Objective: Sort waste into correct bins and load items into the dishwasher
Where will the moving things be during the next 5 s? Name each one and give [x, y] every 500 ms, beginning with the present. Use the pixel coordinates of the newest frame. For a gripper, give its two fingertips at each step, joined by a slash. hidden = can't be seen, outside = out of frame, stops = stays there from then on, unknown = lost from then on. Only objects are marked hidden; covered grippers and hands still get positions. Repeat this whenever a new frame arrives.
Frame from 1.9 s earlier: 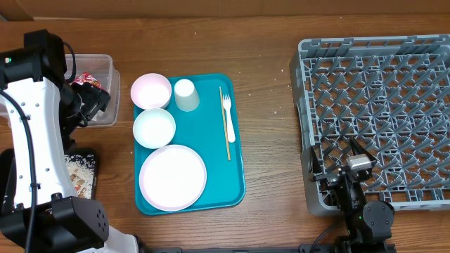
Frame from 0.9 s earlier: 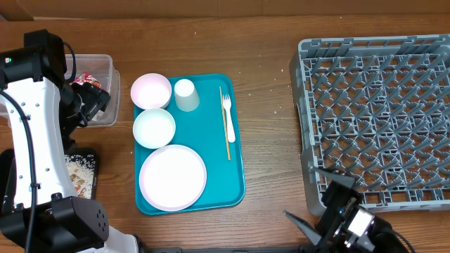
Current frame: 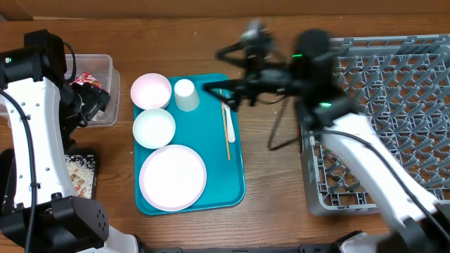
white cup: [186, 95] [186, 95] [186, 95] [186, 95] [186, 95] [186, 95] [227, 79] [279, 60] [353, 57] [404, 81] [402, 89]
robot's right gripper: [201, 90]/[214, 59] [182, 84]/[205, 63] [172, 70]/[199, 53] [167, 89]/[193, 73] [171, 91]/[198, 76] [176, 93]/[197, 83] [178, 92]/[196, 84] [203, 67]/[223, 60] [402, 42]/[424, 53] [415, 52]/[439, 66] [390, 48]/[414, 59]

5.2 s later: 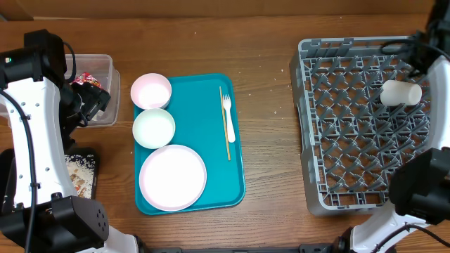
pink plate: [172, 178] [172, 178] [172, 178] [172, 178] [172, 178] [172, 178] [172, 178] [172, 178] [172, 178] [191, 164] [302, 75]
robot's right gripper: [420, 62]/[422, 63] [417, 86]/[417, 86] [408, 85]/[408, 85] [417, 93]/[417, 93] [396, 79]/[396, 79] [269, 52]/[290, 52] [181, 140]/[207, 122] [198, 162]/[215, 153] [205, 166]/[210, 164] [225, 154]/[225, 154] [338, 85]/[338, 85]

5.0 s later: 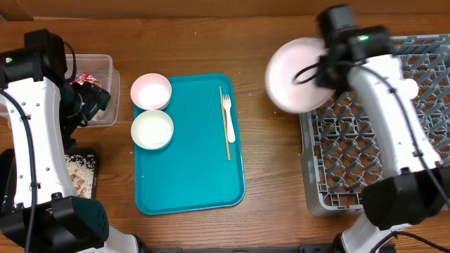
pink plate: [302, 75] [381, 48] [389, 56] [386, 55] [385, 55] [383, 59] [380, 74] stops
white bowl: [152, 129] [152, 129] [152, 129] [152, 129] [152, 129] [152, 129] [152, 129] [152, 129] [152, 129] [152, 129] [161, 127]
robot's right gripper: [338, 85]/[338, 85] [427, 58]/[427, 58] [419, 69]/[420, 70] [416, 70]/[416, 70] [413, 69]/[414, 69] [414, 70]/[414, 70] [391, 75]/[421, 82] [341, 20]/[375, 35] [189, 86]/[219, 80] [167, 129]/[184, 126] [173, 130]/[183, 129]

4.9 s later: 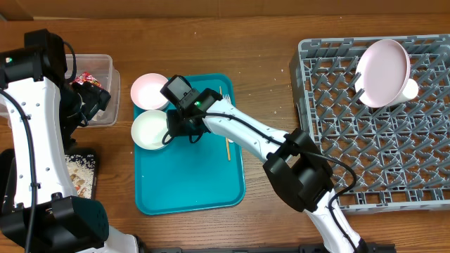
white bowl: [152, 129] [198, 116] [210, 113] [210, 113] [210, 113] [210, 113] [210, 113] [284, 116] [376, 119] [398, 117] [397, 129]
robot's right gripper: [174, 129]/[185, 128] [213, 124]/[213, 124] [210, 111]/[232, 108] [193, 124]/[207, 116] [196, 121]/[205, 115] [195, 125]/[200, 121] [197, 118]/[197, 118] [229, 99]/[230, 99] [394, 93]/[394, 93] [389, 104]/[389, 104] [397, 111]/[397, 114]

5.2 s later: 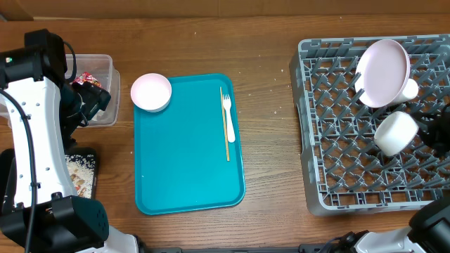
white bowl: [396, 134] [399, 153] stops
pink bowl: [151, 92] [151, 92] [151, 92] [151, 92] [151, 92] [152, 93] [154, 94] [158, 96] [165, 100] [172, 103] hidden
robot's right gripper: [406, 116]/[406, 120] [444, 130]/[446, 140] [305, 64]/[330, 71] [174, 94]/[198, 95] [166, 89]/[186, 90] [166, 100]/[184, 100] [167, 97]/[185, 97] [179, 104]/[185, 104] [217, 88]/[218, 88] [157, 129]/[174, 114] [172, 132]/[180, 123]

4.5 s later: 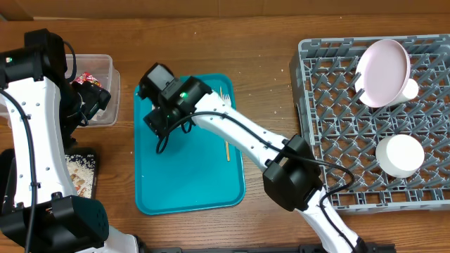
pink bowl: [172, 103] hidden hidden [188, 107] [188, 107] [241, 99] [329, 86] [409, 80] [448, 99] [438, 103] [433, 105]
robot's right gripper: [157, 129]/[174, 114] [172, 132]/[180, 123] [181, 125]/[190, 118] [175, 116]/[183, 109] [177, 120]/[183, 115] [179, 118]/[179, 118] [227, 67]/[228, 67] [424, 64]/[425, 64] outside [448, 93]/[448, 93] [448, 96]/[448, 96]

